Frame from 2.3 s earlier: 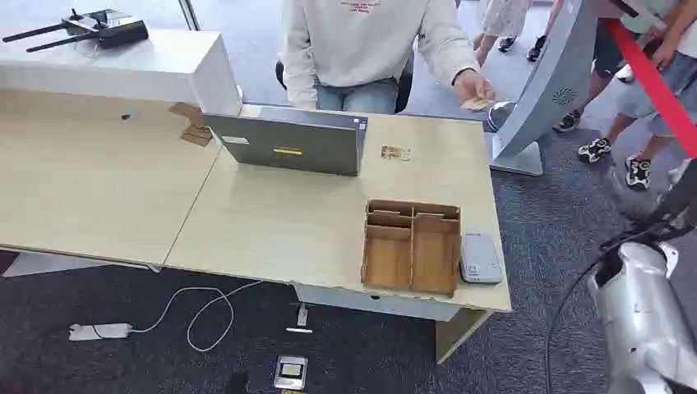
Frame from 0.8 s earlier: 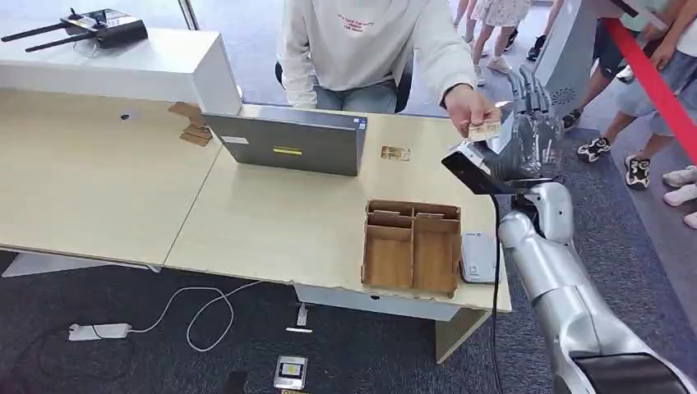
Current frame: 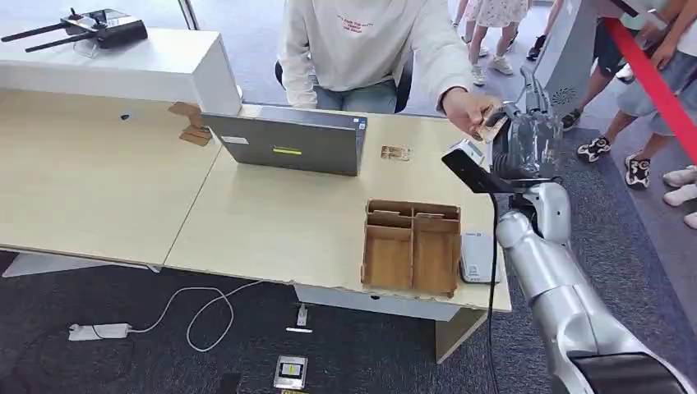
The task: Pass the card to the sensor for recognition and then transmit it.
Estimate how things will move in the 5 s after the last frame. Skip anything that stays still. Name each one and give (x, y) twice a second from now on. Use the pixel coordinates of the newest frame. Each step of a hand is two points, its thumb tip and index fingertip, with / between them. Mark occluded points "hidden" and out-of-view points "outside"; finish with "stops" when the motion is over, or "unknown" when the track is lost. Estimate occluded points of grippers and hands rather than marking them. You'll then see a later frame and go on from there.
tan printed card: (492, 128) (513, 136) (533, 151) (540, 195) (523, 217) (506, 238) (502, 247) (503, 253) (510, 256) (517, 250) (520, 211)
robot hand: (489, 122)/(502, 111) (511, 132)/(525, 121) (532, 150)/(545, 140) (538, 195)/(547, 185) (523, 217)/(530, 206) (507, 239)/(512, 227) (504, 247)/(506, 236) (505, 253)/(505, 242) (512, 258)/(512, 246) (520, 253)/(519, 241) (527, 214)/(530, 203)
human hand: (476, 120)/(488, 118) (448, 125)/(458, 127) (427, 131)/(436, 135) (434, 135)/(442, 138) stops

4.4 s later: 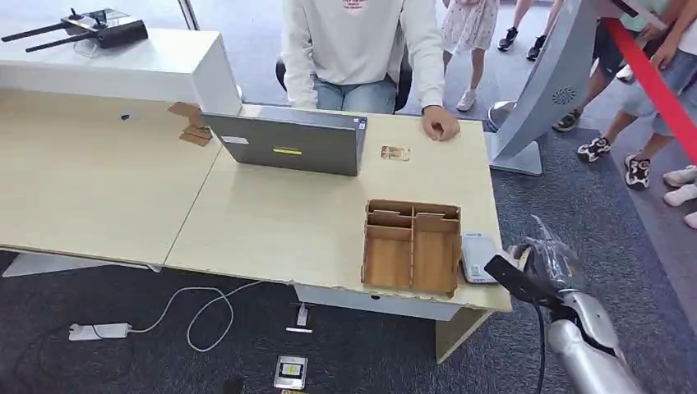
tan printed card: (516, 258) (520, 219) (510, 178) (474, 139) (438, 121) (423, 116) (402, 130) (396, 146) (396, 152) stops
robot hand: (518, 261)/(517, 249) (525, 222)/(528, 210) (514, 180)/(520, 169) (471, 144)/(480, 131) (438, 137)/(448, 112) (432, 155)/(440, 104) (433, 161)/(447, 89) (451, 157)/(469, 94) (469, 165)/(486, 110) (479, 183)/(493, 124) (478, 198)/(489, 139)
human hand: (435, 135)/(442, 138) (435, 135)/(442, 138) (440, 115)/(448, 121) (440, 94)/(454, 101) (428, 108)/(446, 113) (426, 109)/(437, 117) (416, 126)/(419, 136) (411, 141)/(415, 150) (419, 143)/(426, 147) (432, 136)/(440, 135) (433, 135)/(441, 135)

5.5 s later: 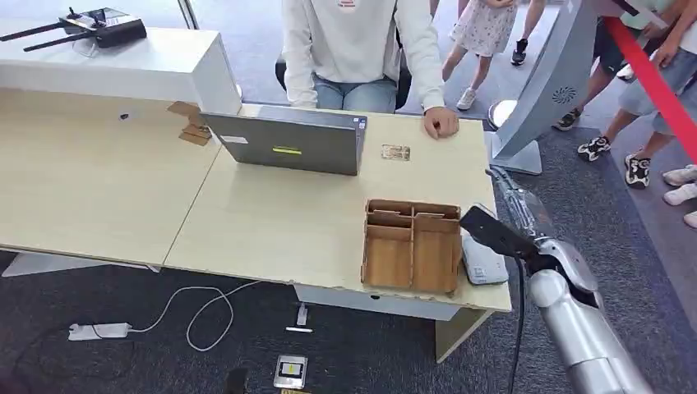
robot hand: (475, 222)/(487, 171) (466, 222)/(478, 169) (433, 223)/(444, 170) (401, 234)/(409, 182) (410, 224)/(419, 170) (419, 215)/(429, 158) (427, 220)/(438, 169) (424, 226)/(433, 179) (422, 232)/(428, 186) (426, 229)/(430, 194) (433, 223)/(432, 203)

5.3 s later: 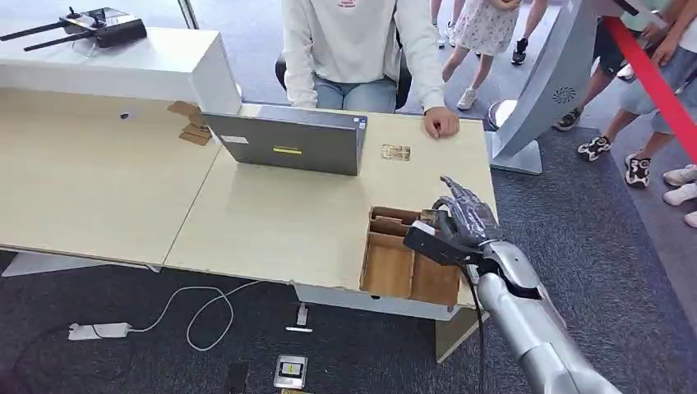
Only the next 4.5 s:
wooden desk organizer: (413, 256) (413, 256) (413, 256) (420, 264) (425, 267) stops
tan key card: (435, 218) (433, 218) (435, 217) (439, 218) hidden hidden hidden hidden hidden (413, 122)
tan key card: (389, 220) (389, 220) (389, 220) (391, 229) stops
robot hand: (437, 220)/(433, 208) (436, 219)/(432, 207) (437, 218)/(433, 206) (441, 218)/(438, 207) (452, 208)/(449, 196) (462, 190)/(459, 177) (460, 158)/(458, 145) (435, 107)/(435, 95) (420, 124)/(417, 112) (416, 139)/(425, 75)
human hand: (433, 135)/(441, 135) (433, 135)/(441, 135) (433, 135)/(441, 135) (433, 135)/(441, 135) (433, 135)/(441, 135) (433, 130)/(441, 132) (428, 110)/(438, 122) (416, 114)/(427, 121) (408, 123)/(419, 130) (407, 119)/(416, 127)

